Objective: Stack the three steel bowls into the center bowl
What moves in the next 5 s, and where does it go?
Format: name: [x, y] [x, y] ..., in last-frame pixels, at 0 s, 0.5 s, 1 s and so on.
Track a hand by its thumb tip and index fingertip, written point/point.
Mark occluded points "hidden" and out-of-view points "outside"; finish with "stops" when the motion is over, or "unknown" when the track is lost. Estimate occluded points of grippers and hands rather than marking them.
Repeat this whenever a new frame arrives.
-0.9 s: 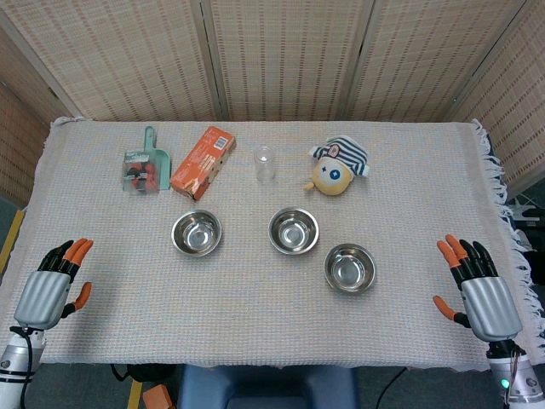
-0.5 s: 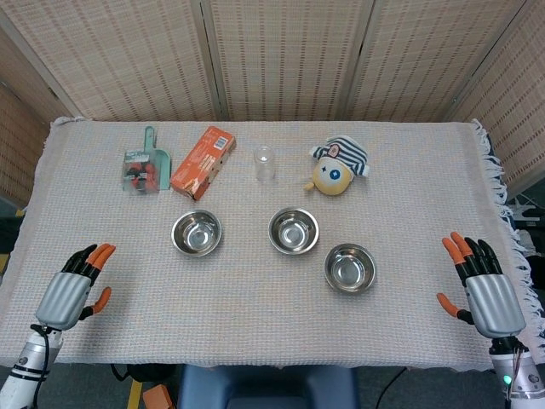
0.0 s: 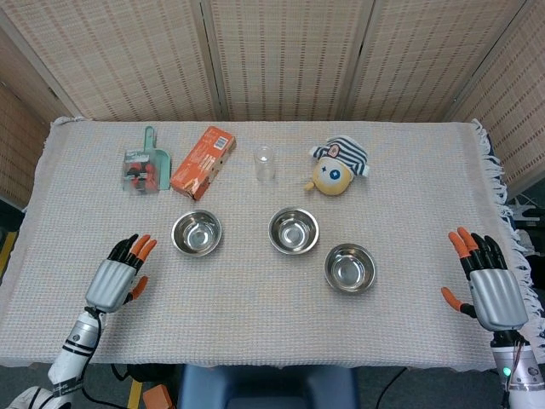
steel bowl: [197, 233] [197, 233] [199, 234] [212, 231] [230, 218] [271, 225] [295, 230] stops
steel bowl: [350, 268] [350, 268] [350, 268] [350, 268] [350, 268] [350, 268] [350, 268] [350, 268] [350, 268] [350, 268] [341, 242]
left robot hand: [146, 278]/[155, 241] [172, 269]/[180, 231] [192, 263]/[199, 227] [200, 256]/[205, 223] [218, 240]/[222, 211] [255, 245]/[267, 216] [272, 247]/[291, 217] [189, 257]/[203, 222] [104, 264]/[106, 224] [77, 262]/[73, 221] [79, 265]/[76, 222]
right robot hand: [444, 289]/[450, 233] [448, 286]/[456, 230] [452, 284]/[462, 228] [457, 283]/[469, 227] [466, 281]/[482, 225] [485, 277]/[510, 221] [493, 276]/[522, 219] [463, 282]/[479, 224] [396, 294]/[394, 239] [351, 297]/[337, 248] [348, 272]/[337, 222]

